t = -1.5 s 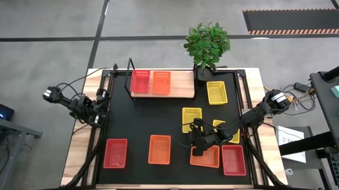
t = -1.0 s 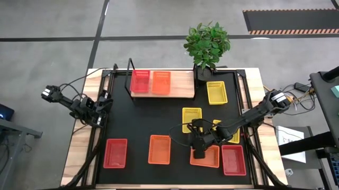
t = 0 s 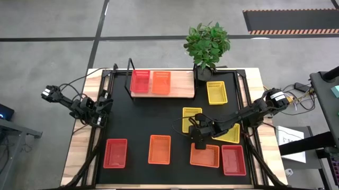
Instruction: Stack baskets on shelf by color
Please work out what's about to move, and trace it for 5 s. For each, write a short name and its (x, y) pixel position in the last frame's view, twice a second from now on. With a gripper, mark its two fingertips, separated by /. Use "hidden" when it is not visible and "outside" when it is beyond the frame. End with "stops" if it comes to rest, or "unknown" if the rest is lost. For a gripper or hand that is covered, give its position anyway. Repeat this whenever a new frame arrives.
yellow basket: (192, 120) (189, 110) (186, 100) (183, 90) (183, 86) (183, 84) stops
left gripper: (112, 100)/(113, 103) (109, 99)/(111, 103) (106, 99)/(108, 102) stops
right gripper: (192, 129)/(192, 131) (189, 119)/(189, 122) (186, 110)/(186, 112) (183, 100)/(183, 102) (183, 95)/(183, 97) (183, 92)/(183, 94) (184, 91)/(184, 93) (184, 91)/(184, 93) (184, 91)/(184, 94) (183, 90)/(183, 94) (181, 91)/(181, 96)

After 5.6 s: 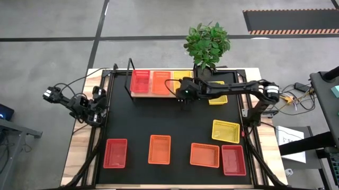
left gripper: (105, 98)/(107, 101) (113, 101)/(114, 105) (115, 99)/(116, 103) (132, 107)/(133, 111) (135, 106)/(137, 111) (135, 106)/(137, 111) (136, 106)/(137, 110) (143, 111)/(144, 116) (162, 125)/(161, 129) (161, 140)/(160, 146) (160, 151)/(159, 157)
right gripper: (180, 91)/(180, 96) (181, 112)/(180, 118) (179, 122)/(180, 128) (179, 122)/(180, 128) (179, 122)/(179, 128) (179, 123)/(179, 129) (179, 123)/(179, 129) (179, 124)/(179, 130) (179, 127)/(180, 132) (184, 126)/(185, 132) (186, 126)/(186, 131)

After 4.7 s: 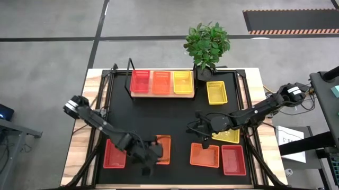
orange basket: (159, 149) (159, 149) (159, 149) (159, 149) (159, 150) (159, 150) (160, 131) (161, 107) (161, 83) stops
left gripper: (160, 146)/(159, 152) (160, 155)/(159, 161) (161, 156)/(160, 163) (160, 157)/(160, 162) (160, 158)/(159, 161) (159, 158)/(158, 161) (159, 139)/(159, 141) (160, 115)/(160, 117) (161, 91)/(161, 93) (162, 87)/(162, 91) (162, 88)/(162, 93)

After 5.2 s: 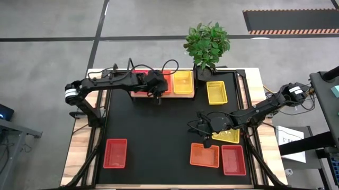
left gripper: (162, 89)/(162, 94) (170, 111)/(169, 117) (177, 129)/(175, 136) (178, 131)/(177, 138) (179, 130)/(177, 137) (179, 130)/(177, 137) (178, 132)/(176, 139) (176, 134)/(175, 140) (173, 138)/(170, 145) (171, 140)/(168, 147) (169, 141)/(166, 147)

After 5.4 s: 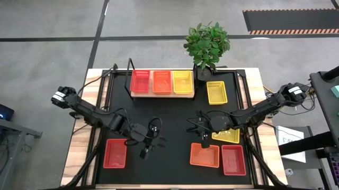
left gripper: (167, 141)/(165, 147) (168, 140)/(165, 147) (168, 140)/(166, 147) (168, 140)/(166, 147) (166, 139)/(164, 145) (162, 137)/(160, 143) (156, 131)/(155, 137) (149, 124)/(148, 130) (146, 121)/(145, 126) stops
right gripper: (187, 124)/(186, 130) (187, 124)/(186, 130) (187, 124)/(186, 130) (187, 125)/(186, 131) (192, 126)/(191, 132) (199, 126)/(200, 132) (206, 119)/(206, 125) (209, 104)/(209, 109) (211, 99)/(210, 104) stops

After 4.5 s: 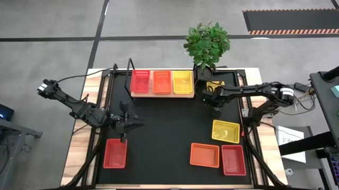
yellow basket: (217, 93) (217, 95) (212, 99) (207, 103) (189, 94) (176, 83) (180, 80) (183, 80) stops
right gripper: (211, 100)/(210, 103) (211, 101)/(211, 103) (207, 106)/(206, 108) (202, 111)/(201, 113) (185, 102)/(185, 104) (174, 92)/(174, 94) (179, 88)/(179, 90) (182, 86)/(181, 89) (180, 84)/(180, 89) (178, 81)/(177, 86) (177, 80)/(176, 85)

